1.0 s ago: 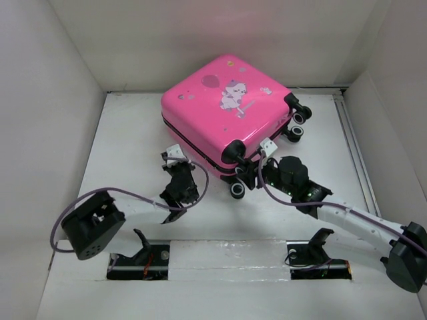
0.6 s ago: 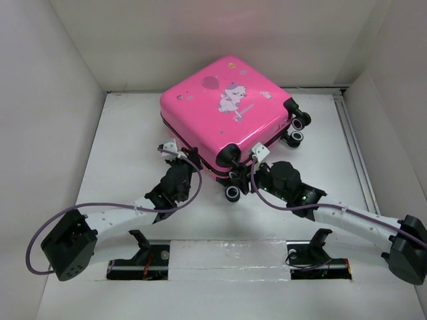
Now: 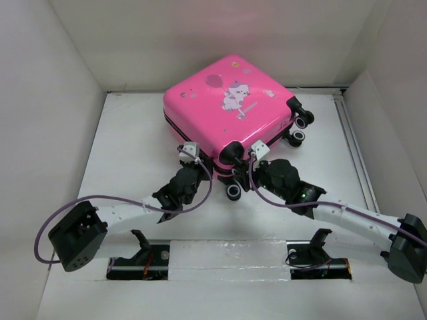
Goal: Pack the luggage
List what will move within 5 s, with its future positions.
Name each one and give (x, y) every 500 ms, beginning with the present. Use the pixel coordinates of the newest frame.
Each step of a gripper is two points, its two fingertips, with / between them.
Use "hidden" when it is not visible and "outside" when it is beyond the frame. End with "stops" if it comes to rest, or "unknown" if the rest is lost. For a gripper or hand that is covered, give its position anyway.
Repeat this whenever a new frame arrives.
robot's left gripper: (208, 158)/(213, 158) (212, 182)/(220, 184) (210, 170)/(220, 172) (212, 169)/(220, 171) (202, 169)/(215, 171) (197, 163)/(209, 164) (198, 172)/(206, 174) (206, 173)/(215, 176) (209, 165)/(215, 167) (206, 163)/(208, 163) (193, 162)/(200, 161)

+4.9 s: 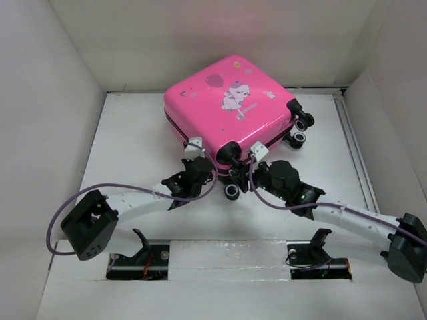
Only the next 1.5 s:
pink wheeled suitcase: (231, 117) (223, 125) (217, 129) (217, 129)
robot's left gripper: (201, 162)/(203, 162) (156, 153)/(179, 141) (144, 153)/(163, 140) (119, 156)/(128, 152)
robot's right gripper: (231, 178)/(240, 169) (209, 192)/(218, 182) (204, 199)/(219, 175) (283, 145)/(311, 136)

